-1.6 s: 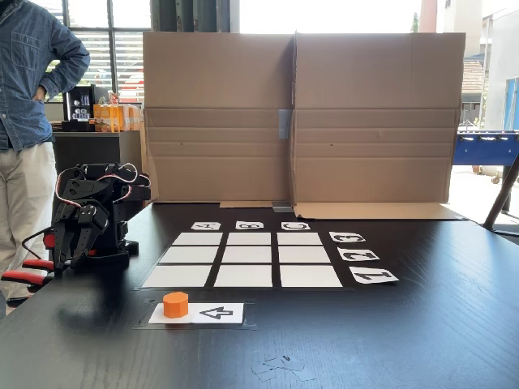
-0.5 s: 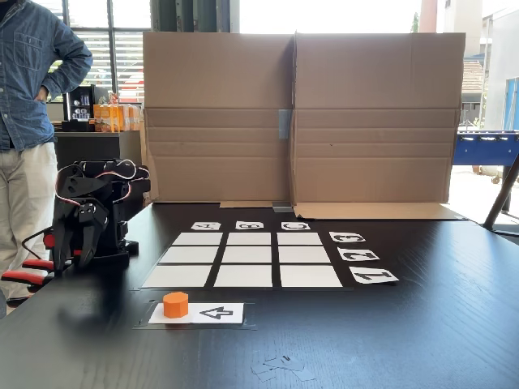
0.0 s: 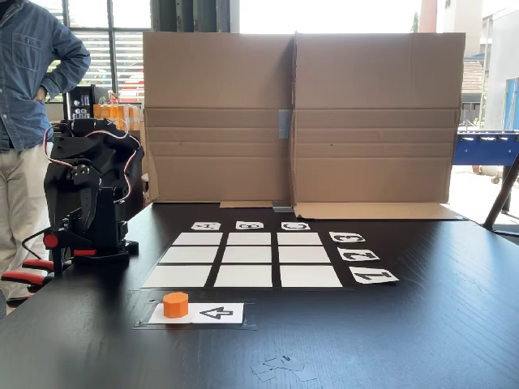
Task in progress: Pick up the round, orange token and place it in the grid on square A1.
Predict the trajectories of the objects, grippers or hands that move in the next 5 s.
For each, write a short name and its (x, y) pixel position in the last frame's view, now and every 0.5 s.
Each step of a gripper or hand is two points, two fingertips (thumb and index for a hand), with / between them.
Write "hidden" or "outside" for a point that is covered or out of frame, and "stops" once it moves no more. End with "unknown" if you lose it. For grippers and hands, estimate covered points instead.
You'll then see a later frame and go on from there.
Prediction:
orange token: (176, 305) (176, 305) (176, 305) (176, 305) (176, 305) (176, 305) (176, 305) (176, 305) (174, 303) (172, 302) (170, 256)
black robot gripper: (58, 234)/(84, 231) (70, 237)/(109, 233) (83, 241)/(133, 234) (115, 262)/(164, 254) (147, 283)/(195, 273) (150, 292)/(198, 282) (154, 301)/(201, 291) (157, 310)/(204, 300) (157, 308)/(196, 301) (157, 307)/(189, 302) (156, 263)/(187, 258)
human hand: (40, 95)/(34, 100) (34, 96)/(27, 102) (28, 97)/(20, 104) outside outside outside outside outside outside outside outside

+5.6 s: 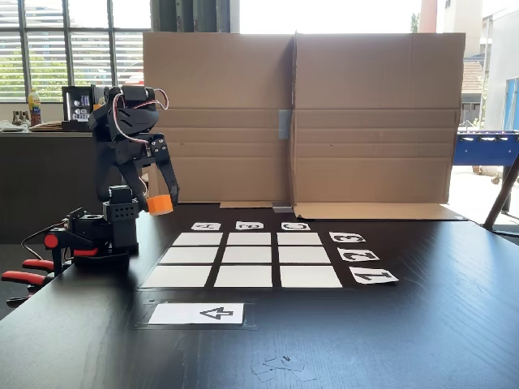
orange token: (160, 205) (168, 218) (171, 236) (171, 247) (173, 256) (175, 264) (177, 269) stops
black robot gripper: (146, 211)/(175, 205) (156, 224)/(181, 218) (159, 241)/(183, 236) (160, 252)/(182, 248) (161, 261)/(184, 255) (163, 269)/(186, 263) (164, 274)/(188, 268) (165, 275)/(188, 270) (164, 275)/(199, 265) (164, 271)/(203, 259) (166, 252)/(205, 238)

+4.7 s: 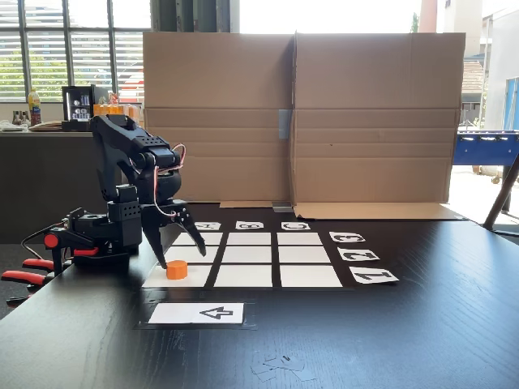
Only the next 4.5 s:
black robot gripper: (165, 268)/(204, 256) (167, 241)/(206, 226) (148, 201)/(190, 185) (92, 182)/(138, 170) (70, 199)/(107, 191) (59, 224)/(83, 219) (48, 250)/(58, 247) (49, 262)/(56, 261) stops

